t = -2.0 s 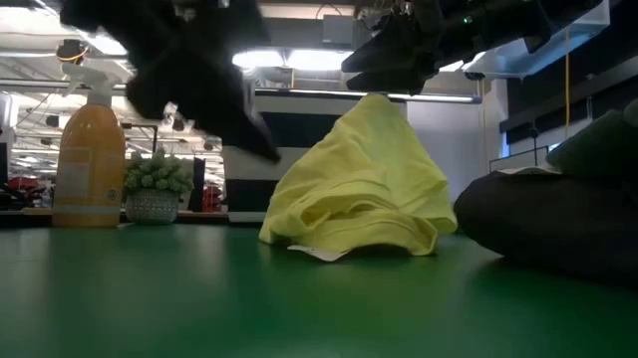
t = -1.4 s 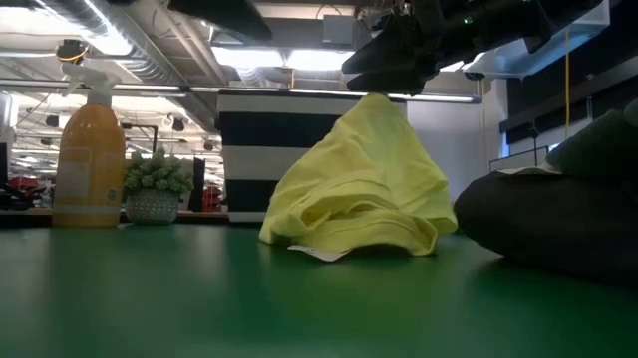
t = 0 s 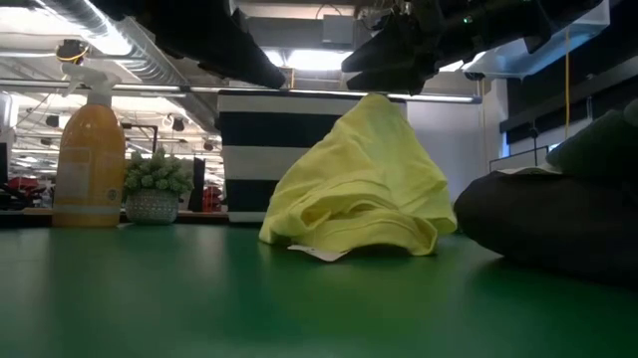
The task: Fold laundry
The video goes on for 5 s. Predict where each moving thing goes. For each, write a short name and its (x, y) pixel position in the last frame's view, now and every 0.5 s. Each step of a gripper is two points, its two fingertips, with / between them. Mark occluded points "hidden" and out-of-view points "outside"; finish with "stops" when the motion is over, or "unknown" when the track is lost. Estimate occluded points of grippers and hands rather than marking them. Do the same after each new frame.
yellow t-shirt: (361, 187) (361, 187) (361, 187) (362, 187) (363, 188) (362, 184) (351, 167) (340, 149) (282, 157) (234, 197) (229, 202)
robot's left gripper: (283, 82)/(280, 78) (289, 99)/(284, 91) (302, 163)/(298, 159) (298, 213)/(294, 215) (314, 204)/(314, 200) (313, 202)/(311, 204) (310, 110)/(309, 110) outside outside (276, 62)/(276, 62) (272, 106)/(277, 104)
robot's right gripper: (340, 67)/(347, 85) (340, 66)/(347, 85) (341, 68)/(347, 85) (341, 68)/(347, 86) (341, 68)/(348, 86) (341, 67)/(347, 85) (354, 22)/(355, 49) outside outside outside outside

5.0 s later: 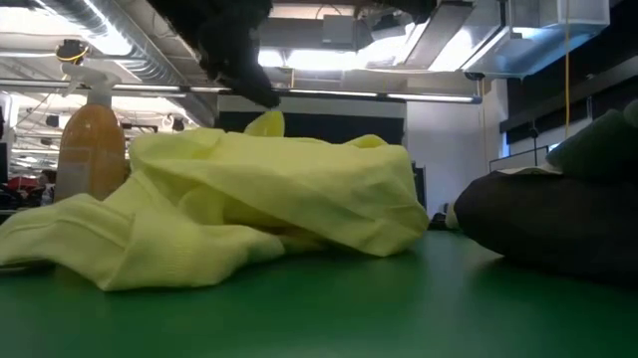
yellow t-shirt: (229, 202) (229, 202) (229, 202) (229, 202) (229, 202) (249, 206) (298, 199) stops
robot's left gripper: (272, 106)/(277, 104) (285, 56)/(291, 52) (263, 71)/(267, 61) (232, 107)/(234, 92) (194, 104)/(183, 77) (238, 177)/(239, 175) (298, 121)/(310, 118) (249, 119)/(253, 113) (228, 156)/(231, 155) (228, 156)/(231, 151) (228, 154)/(232, 149)
robot's right gripper: outside outside outside/(355, 2) outside/(331, 11) (342, 26)/(330, 57) (336, 99)/(325, 118) (335, 97)/(324, 116) (336, 102)/(327, 124) (314, 68)/(311, 95) (314, 68)/(311, 96) (306, 64)/(308, 90)

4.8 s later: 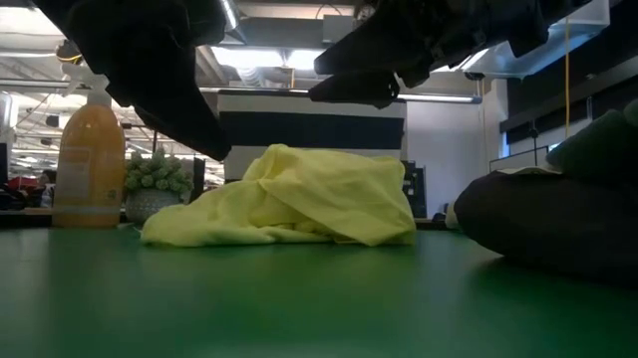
yellow t-shirt: (296, 201) (296, 201) (296, 201) (296, 201) (299, 201) (297, 201) (267, 190) (263, 161) (289, 156) (292, 154) (294, 151)
robot's left gripper: (226, 156)/(230, 150) (227, 161)/(232, 156) (168, 209)/(164, 217) (173, 213)/(171, 217) (193, 244)/(200, 250) (205, 236)/(204, 236) (196, 124)/(195, 124) (230, 37)/(230, 37) (271, 28)/(271, 28) outside outside
robot's right gripper: (314, 67)/(310, 95) (304, 68)/(310, 90) (306, 77)/(312, 95) (305, 74)/(311, 93) (305, 73)/(312, 95) (320, 108)/(326, 121) (350, 159)/(360, 157) (349, 156)/(361, 153) (285, 32)/(302, 50) (275, 31)/(293, 50) (279, 18)/(293, 34)

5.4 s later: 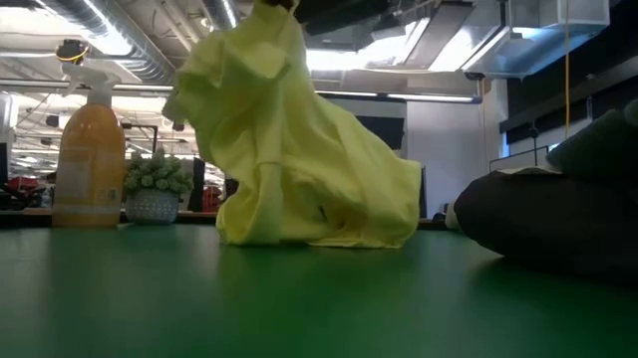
yellow t-shirt: (296, 149) (304, 148) (311, 147) (314, 148) (314, 151) (313, 152) (301, 141) (286, 128) (291, 119) (296, 121) (298, 122)
robot's left gripper: (289, 8)/(290, 8) (282, 11)/(282, 11) outside outside outside outside (237, 41)/(237, 44) (235, 53)/(237, 62) (195, 41)/(197, 41) (170, 43)/(174, 39) (226, 89)/(233, 86)
robot's right gripper: (296, 18)/(307, 32) (360, 1)/(375, 20) (298, 14)/(322, 45) (307, 25)/(321, 38) (308, 32)/(309, 33) (304, 37)/(304, 38) (291, 10)/(291, 10) outside outside stops

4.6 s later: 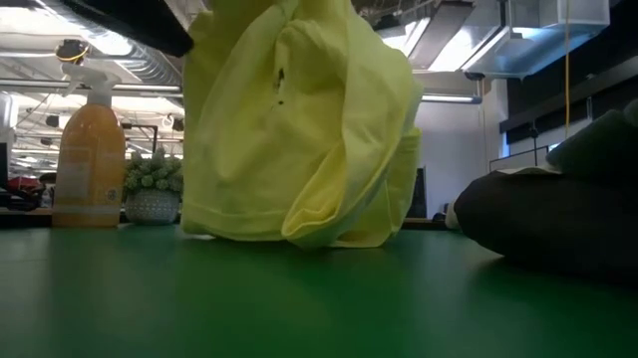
yellow t-shirt: (297, 121) (298, 123) (297, 124) (296, 126) (264, 145) (202, 153) (167, 167) (174, 191) (164, 181) (155, 171) (159, 159)
robot's left gripper: (182, 52)/(188, 48) (230, 98)/(238, 96) (248, 99)/(248, 99) (225, 41)/(225, 41) (218, 11)/(218, 11) outside outside outside outside outside outside
robot's right gripper: outside outside outside (363, 35)/(363, 34) (383, 25)/(385, 25) (373, 6)/(371, 12) (356, 7)/(347, 20) (356, 32)/(346, 47) (314, 69)/(304, 83) (269, 129)/(268, 131) (314, 136)/(313, 136)

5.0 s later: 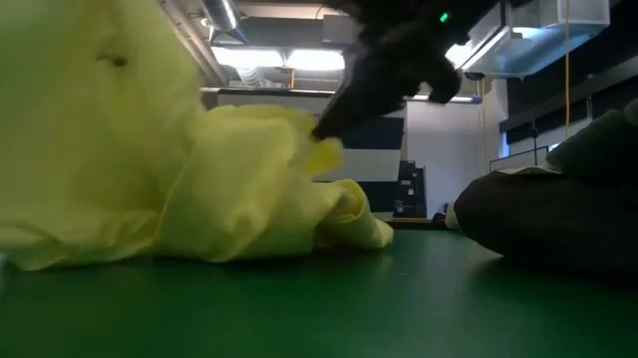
yellow t-shirt: (159, 159) (267, 119) (286, 115) (282, 120) (282, 123) (271, 108) (258, 104) (265, 109) (267, 121) (234, 153) (200, 185)
robot's right gripper: (314, 136)/(313, 136) (393, 15)/(393, 15) outside outside outside outside outside outside outside (479, 67)/(479, 67) (475, 80)/(475, 80)

